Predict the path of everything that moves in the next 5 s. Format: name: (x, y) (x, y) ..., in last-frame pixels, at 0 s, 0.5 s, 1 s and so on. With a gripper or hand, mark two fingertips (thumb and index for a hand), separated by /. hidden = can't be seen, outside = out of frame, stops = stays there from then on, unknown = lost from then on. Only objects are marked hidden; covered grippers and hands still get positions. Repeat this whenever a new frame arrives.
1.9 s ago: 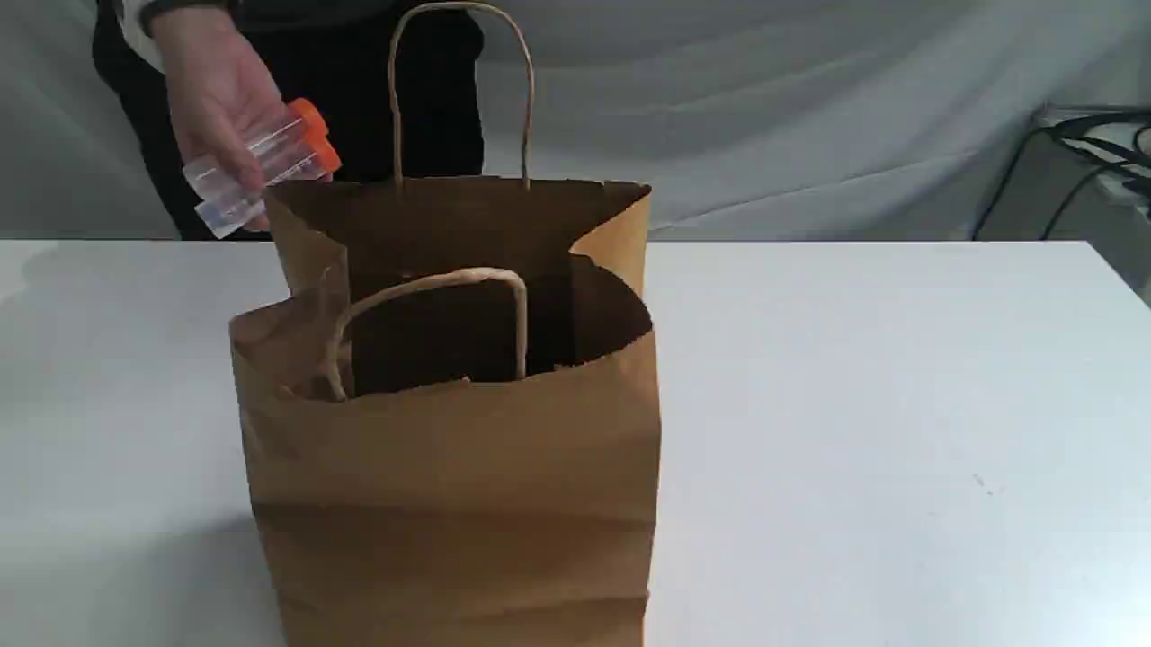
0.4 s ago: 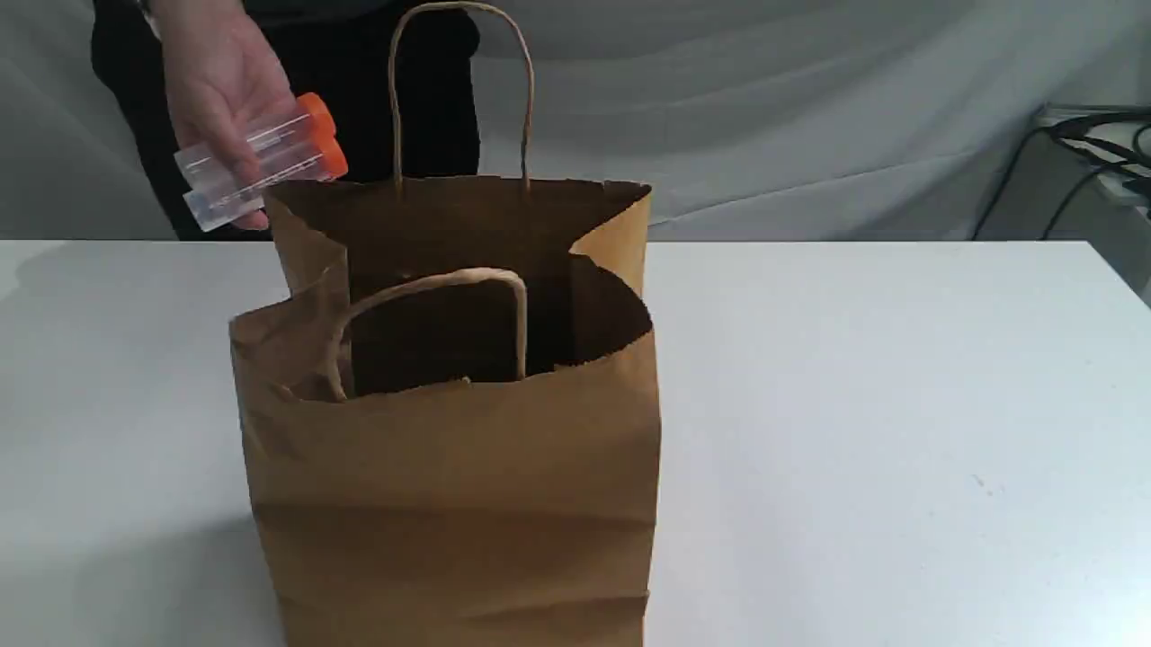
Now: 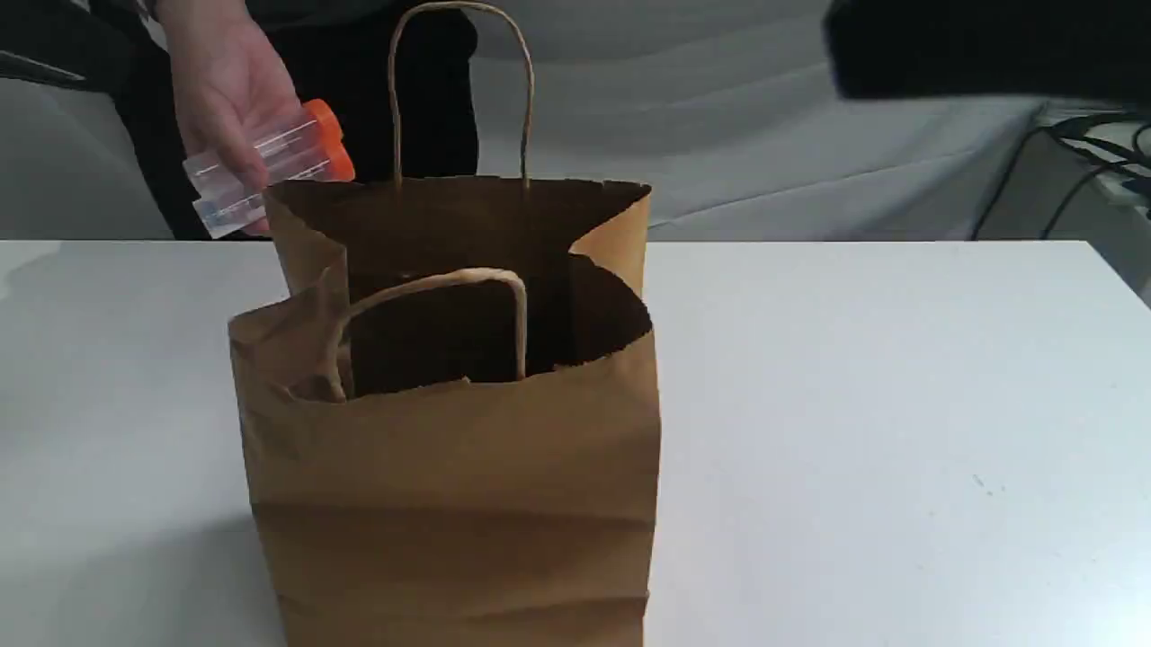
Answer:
brown paper bag: (453, 437) (453, 437) (453, 437) (453, 439) (453, 440) (453, 440) (451, 439) (456, 438) (457, 437) (494, 446) (522, 442)
clear tube with orange cap: (263, 149) (270, 156) (266, 160) (264, 162) (263, 164) (261, 164) (261, 165) (265, 164) (294, 146) (355, 106) (424, 38)
clear tube with orange cap: (273, 190) (280, 198) (277, 199) (275, 200) (273, 201) (272, 201) (272, 203) (276, 202) (306, 184) (371, 144) (437, 67)
left gripper: (129, 61)/(122, 88) (183, 104)/(176, 133) (194, 93)/(185, 124) (218, 110)/(209, 141) (241, 126)/(232, 158) (329, 176)/(315, 205) (371, 155)/(356, 182) (375, 209)/(358, 234) (409, 240)/(388, 263) (397, 264)/(374, 284) (367, 273)/(343, 293)
right gripper: (827, 25)/(842, 86) (504, 345)/(525, 388) (437, 318)/(460, 352) (464, 326)/(487, 359) (491, 334)/(514, 365) (491, 334)/(514, 365) (482, 338)/(505, 370) (480, 338)/(504, 372) (483, 309)/(507, 346) (489, 165)/(517, 207) (478, 79)/(509, 122)
hand on the left: (261, 185)/(263, 232) (268, 192)/(268, 241) (263, 194)/(264, 241) (262, 196)/(263, 242) (261, 198)/(261, 243) (259, 201)/(261, 246) (254, 208)/(261, 246) (260, 206)/(269, 245) (286, 185)/(296, 228) (340, 140)/(357, 190) (428, 40)/(417, 110)

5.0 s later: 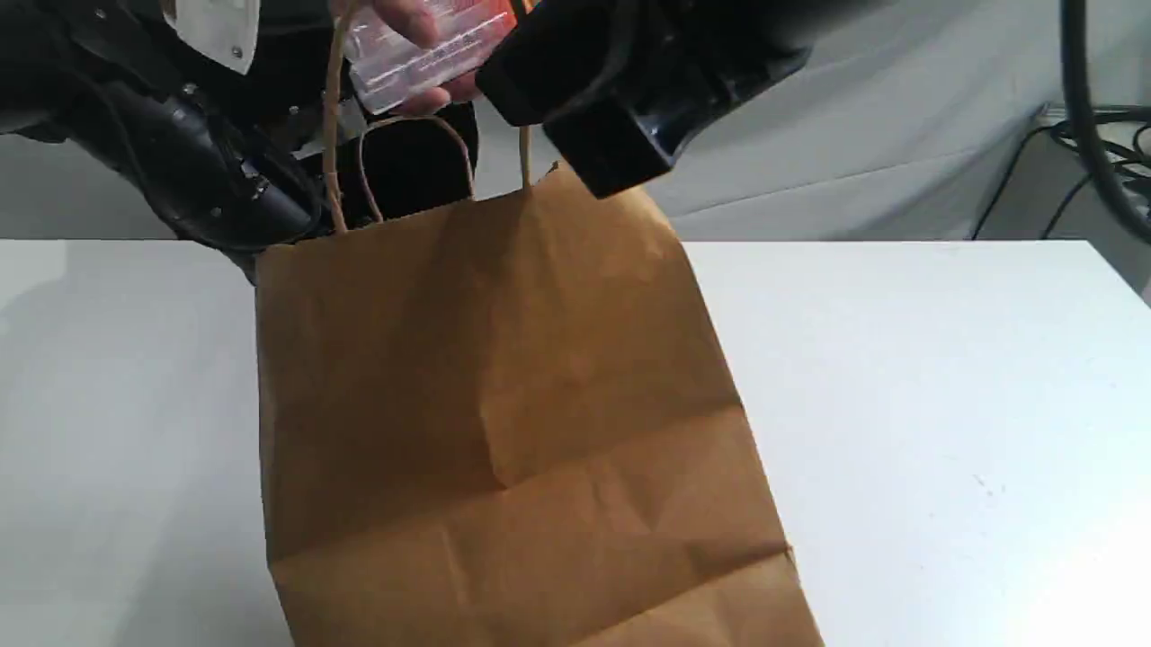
brown paper bag: (522, 442) (525, 440) (507, 422) (453, 340) (421, 306) (449, 359) (462, 371) stops
left gripper: (367, 273)/(343, 293) (365, 266)/(342, 288) (362, 234)/(338, 255) (382, 141)/(365, 167) (365, 121)/(349, 148) (390, 165)/(372, 191) (412, 177)/(394, 203) (430, 178)/(412, 205) outside outside (266, 86)/(250, 111)
right gripper: (478, 79)/(509, 122) (473, 70)/(504, 117) (469, 47)/(496, 93) (471, 74)/(496, 116) (493, 160)/(509, 201) (513, 139)/(526, 184) (524, 185)/(538, 227) (534, 253)/(549, 293) (534, 253)/(549, 293) (534, 253)/(549, 293) (512, 267)/(527, 307)
hand on the left: (428, 40)/(417, 110) (360, 43)/(442, 79) outside (88, 165)/(65, 155) (110, 178)/(85, 172) (135, 176)/(109, 178) (135, 174)/(107, 178) (128, 174)/(99, 178) outside outside outside
hand on the right: outside outside outside outside outside (428, 16)/(437, 56) (446, 24)/(456, 61) (468, 34)/(480, 68) outside outside outside

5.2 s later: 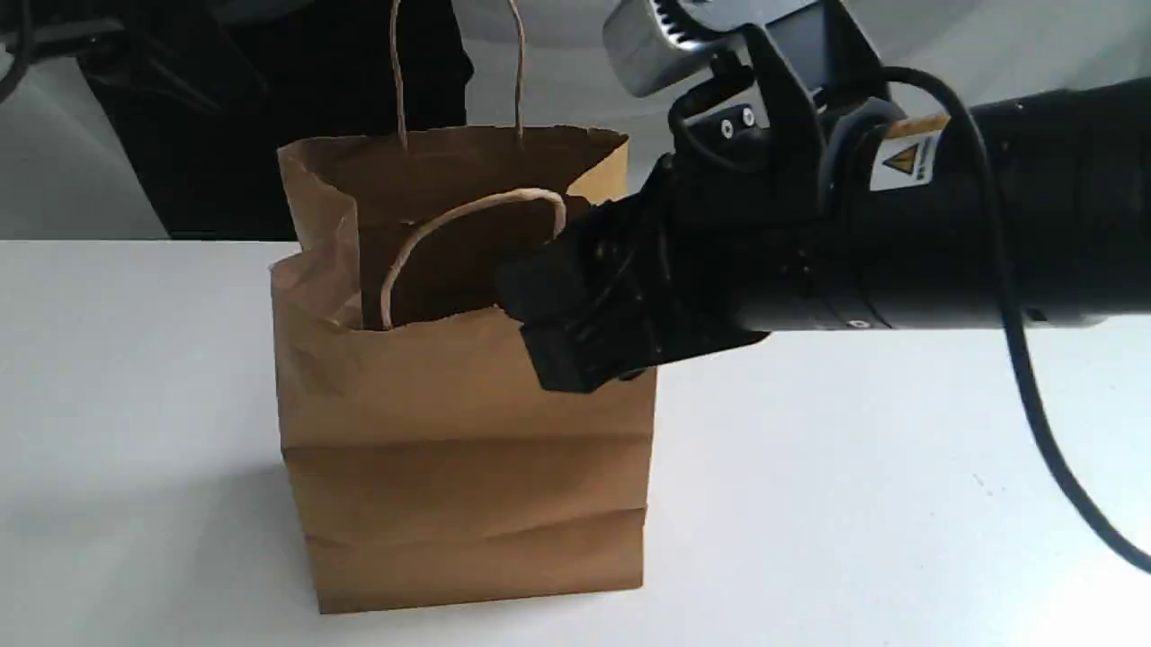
left gripper: (266, 86)/(250, 111) (158, 83)/(144, 113) outside outside outside outside outside outside outside outside outside
right gripper: (496, 277)/(513, 316) (567, 196)/(583, 244) (775, 14)/(786, 59) (834, 148)/(835, 192) (858, 201)/(854, 244) outside outside outside outside outside outside
hand on the right: outside outside outside outside outside outside outside outside outside (782, 156)/(798, 164) (984, 171)/(998, 178)

